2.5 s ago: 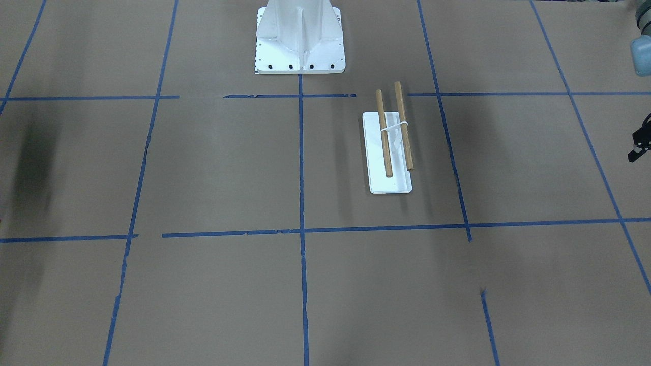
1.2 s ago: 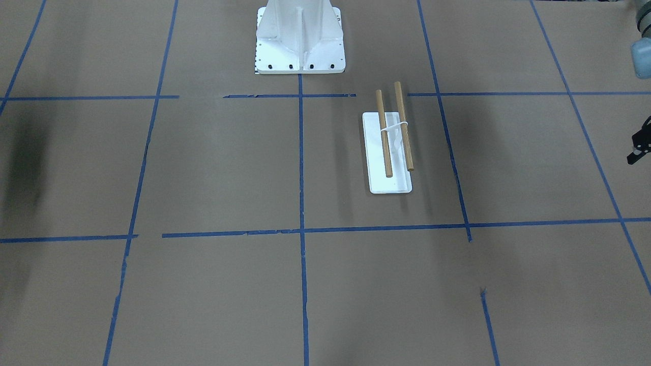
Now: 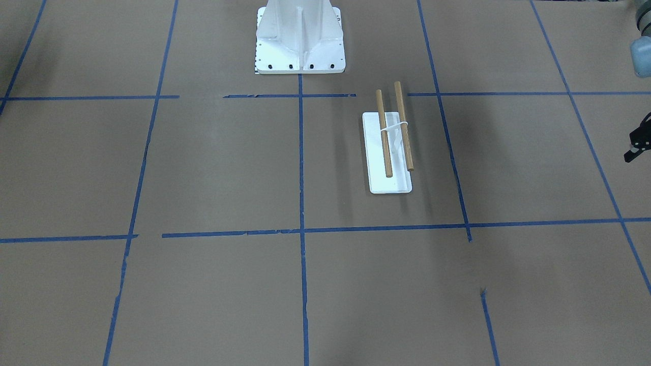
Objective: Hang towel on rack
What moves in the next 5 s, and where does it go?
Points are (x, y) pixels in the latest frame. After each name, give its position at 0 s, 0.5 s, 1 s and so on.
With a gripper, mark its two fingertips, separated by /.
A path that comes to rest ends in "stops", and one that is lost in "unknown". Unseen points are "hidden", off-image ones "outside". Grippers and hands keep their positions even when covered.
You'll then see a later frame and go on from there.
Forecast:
purple towel: hidden hidden hidden (2, 148) (75, 153) (172, 155) (243, 147) (308, 140) (312, 140) (317, 141) (325, 145)
robot's left gripper: outside/(627, 161) outside/(627, 161) outside/(627, 160) outside/(615, 159) (577, 168)/(546, 156) (457, 154)/(430, 151) (376, 145)/(348, 152) (356, 137)/(330, 146) (346, 132)/(323, 141) (331, 133)/(327, 135) (329, 127)/(328, 127)
robot's right gripper: outside outside outside outside outside (170, 138)/(169, 138) (285, 125)/(284, 125) (308, 119)/(307, 119) (313, 119)/(312, 119) (318, 117)/(317, 117) (313, 117)/(298, 117)

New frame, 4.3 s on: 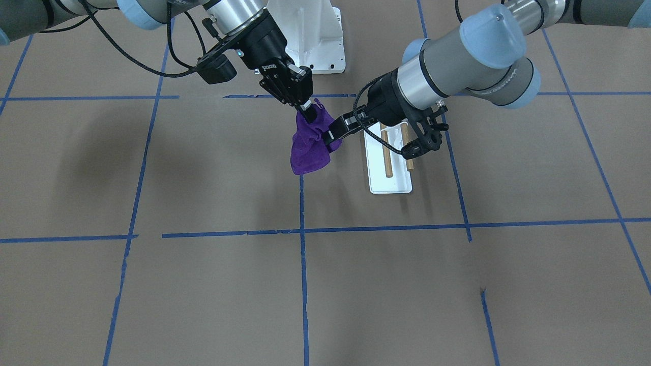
purple towel: (313, 139) (322, 143) (330, 145) (348, 130) (379, 124) (390, 124) (388, 127) stops
robot's left gripper: (338, 134)/(324, 139) (329, 131)/(328, 131) (334, 114)/(333, 114) (359, 90)/(358, 90) (420, 93)/(420, 92) (455, 95)/(454, 94) (466, 112)/(465, 112) (492, 124)/(478, 116) (526, 141)/(505, 130) (605, 165)/(572, 156) outside/(643, 158)
robot's right gripper: (316, 118)/(315, 118) (319, 118)/(312, 118) (291, 105)/(267, 106) (255, 117)/(227, 117) (237, 139)/(207, 138) (233, 149)/(202, 147) (231, 153)/(200, 151) (227, 159)/(194, 157) (181, 172)/(145, 169) (74, 185)/(29, 184) outside

